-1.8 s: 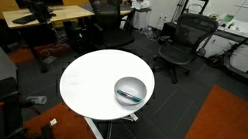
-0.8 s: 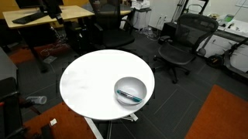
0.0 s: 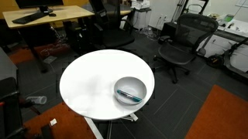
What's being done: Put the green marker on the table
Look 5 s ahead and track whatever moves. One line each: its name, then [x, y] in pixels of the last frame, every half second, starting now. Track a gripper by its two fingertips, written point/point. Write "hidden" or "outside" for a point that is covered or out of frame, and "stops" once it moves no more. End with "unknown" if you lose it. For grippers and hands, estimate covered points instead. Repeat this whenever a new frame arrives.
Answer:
gripper: [108, 21]/[105, 13] [117, 39]/[122, 28] [113, 57]/[124, 46] [111, 66]/[124, 55] [116, 77]/[127, 65] [119, 86]/[128, 73] [123, 91]/[131, 77] [126, 96]/[133, 82] [127, 98]/[133, 85] [127, 101]/[134, 88] [130, 101]/[134, 92]

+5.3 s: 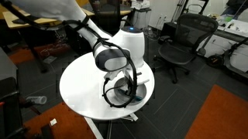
green marker: [130, 95] [132, 91] [131, 75] [114, 64] [97, 54] [83, 46] [80, 54] [80, 60] [83, 61] [86, 62] [85, 64]
gripper: [132, 98]/[134, 94] [135, 95]/[136, 93] [135, 79]/[136, 76] [117, 60]/[118, 57] [94, 47]/[95, 45] [86, 46]/[87, 45] [83, 54]/[84, 52] [83, 61]/[83, 59] [86, 61]/[87, 59] [87, 62]/[90, 56] [89, 60]/[91, 52]

